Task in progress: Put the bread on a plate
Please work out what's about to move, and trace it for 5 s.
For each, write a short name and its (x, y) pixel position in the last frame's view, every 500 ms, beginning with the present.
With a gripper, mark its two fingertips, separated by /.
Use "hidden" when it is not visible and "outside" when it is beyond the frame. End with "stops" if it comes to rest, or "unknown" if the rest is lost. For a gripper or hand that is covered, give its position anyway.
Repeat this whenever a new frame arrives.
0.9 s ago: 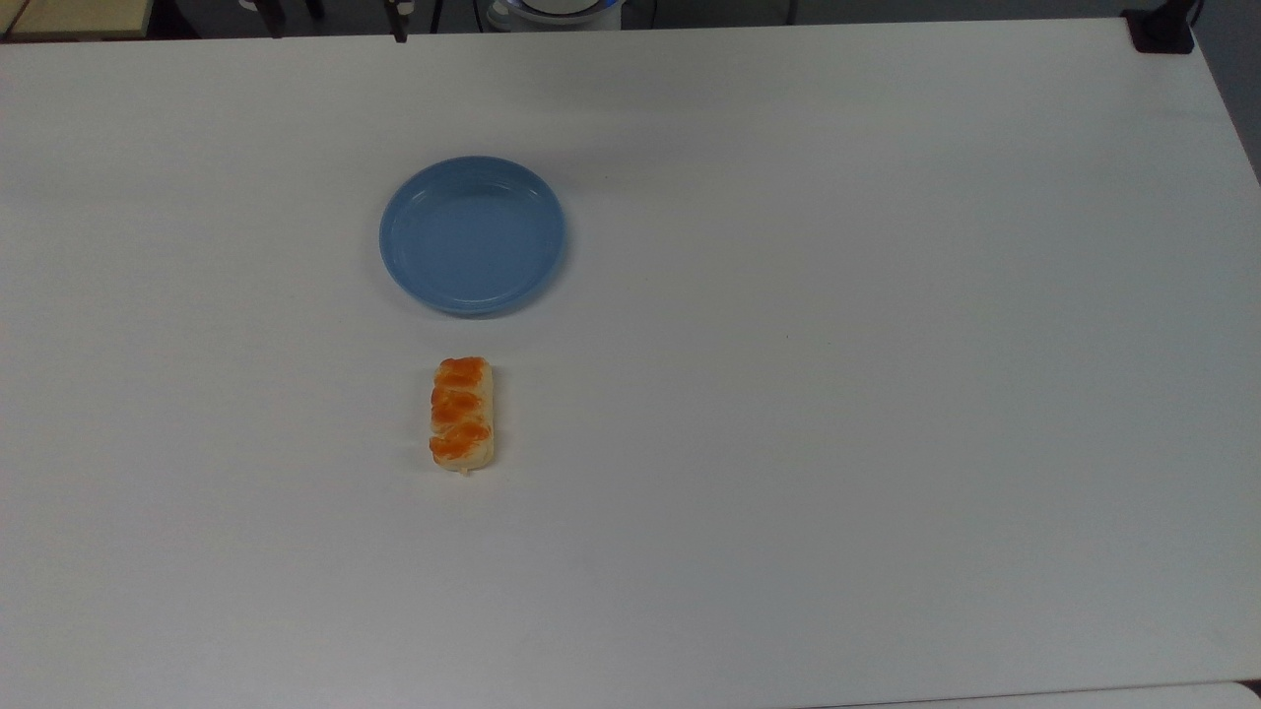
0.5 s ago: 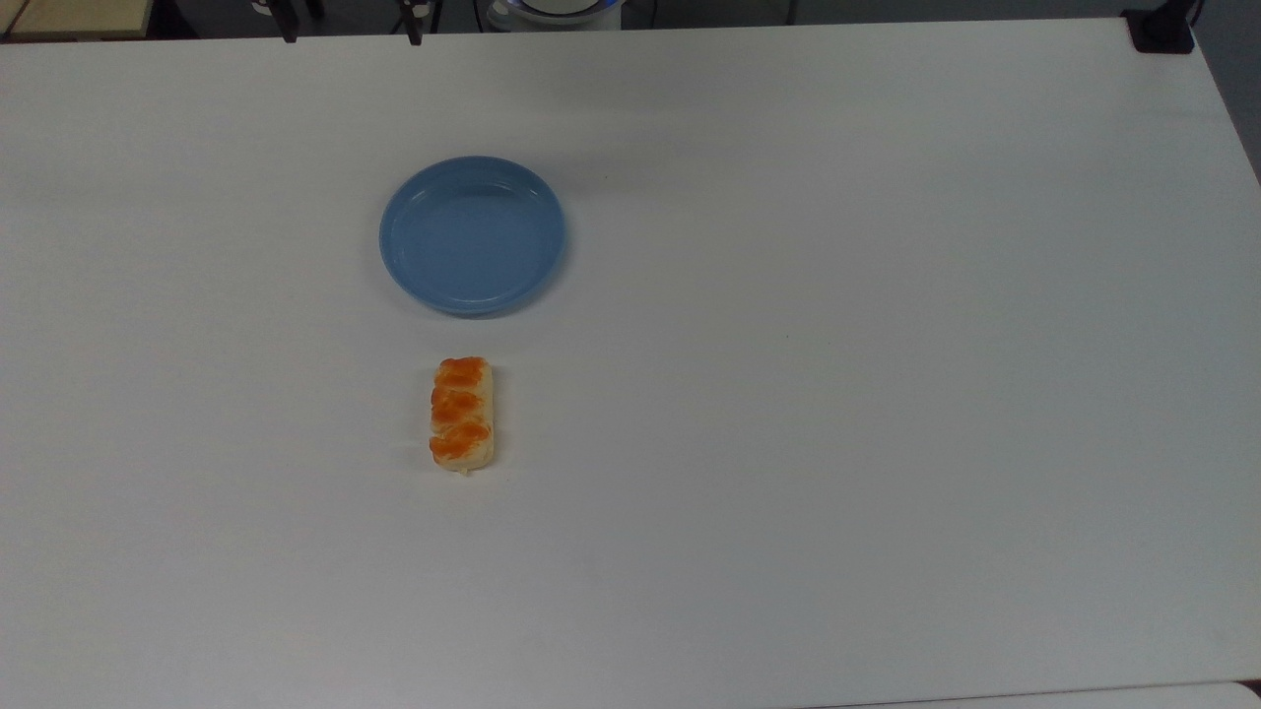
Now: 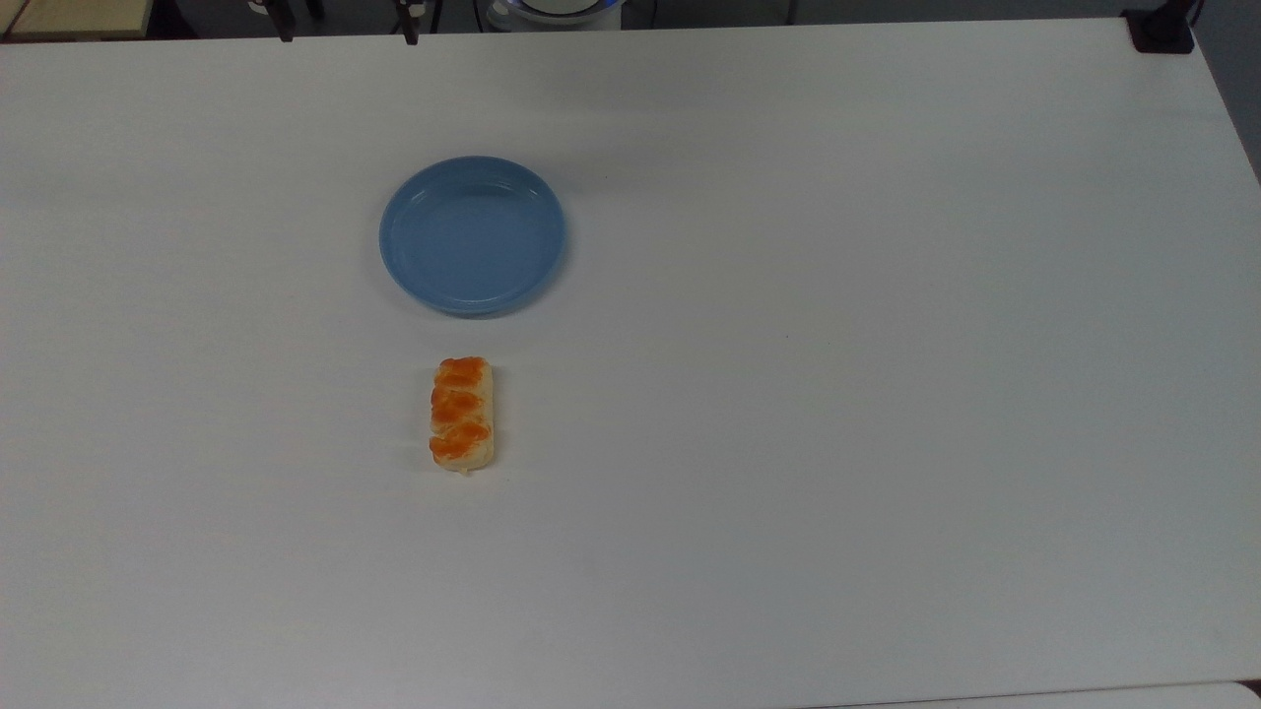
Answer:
golden bread loaf: (463, 414) (463, 414) (463, 414) (463, 414) (463, 414) (469, 413) (461, 375) (456, 296) (461, 217) (484, 217) (491, 213)
gripper: (294, 33)/(407, 37) (292, 35)/(406, 39) (285, 115)/(399, 121) (334, 278)/(439, 282) (393, 387)/(487, 390) (440, 406)/(522, 405) (449, 410)/(501, 410) (425, 268)/(486, 265) (432, 207)/(493, 202) (444, 217)/(512, 211) (425, 216)/(511, 210)

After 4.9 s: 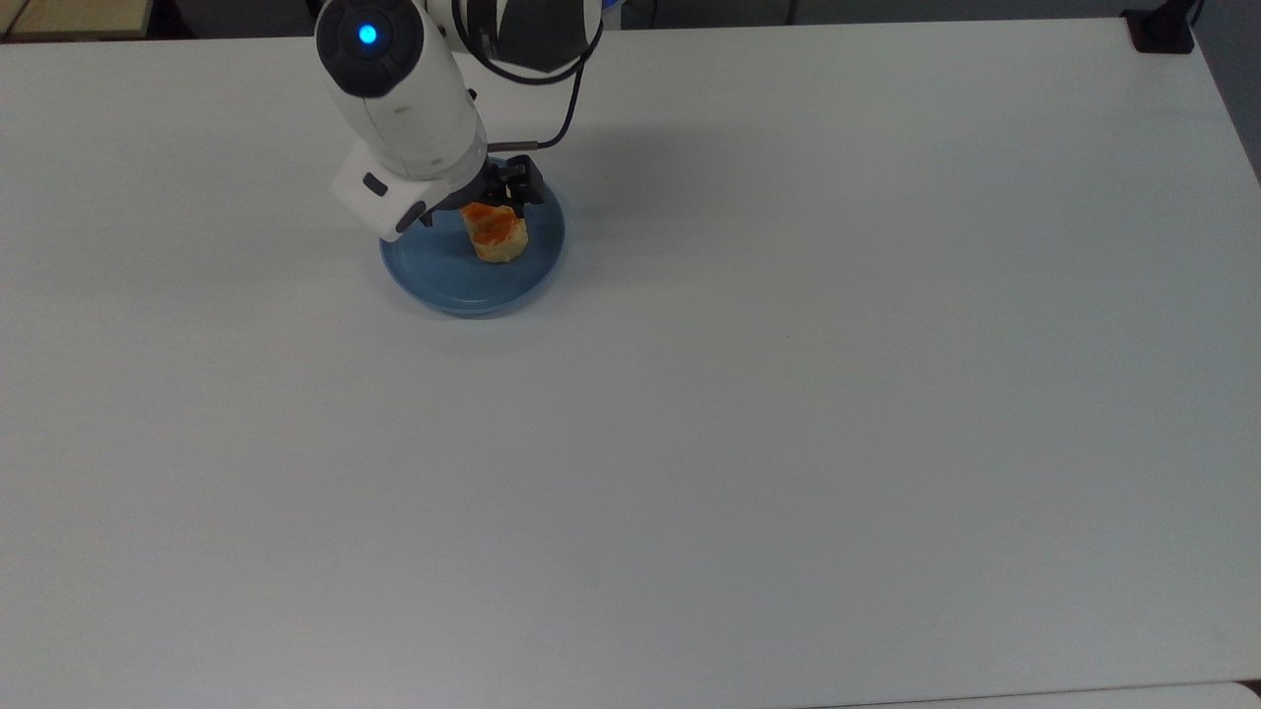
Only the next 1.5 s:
gripper: (431, 217)/(515, 209) (370, 175)/(472, 177) (369, 111)/(477, 114) (376, 92)/(484, 98)

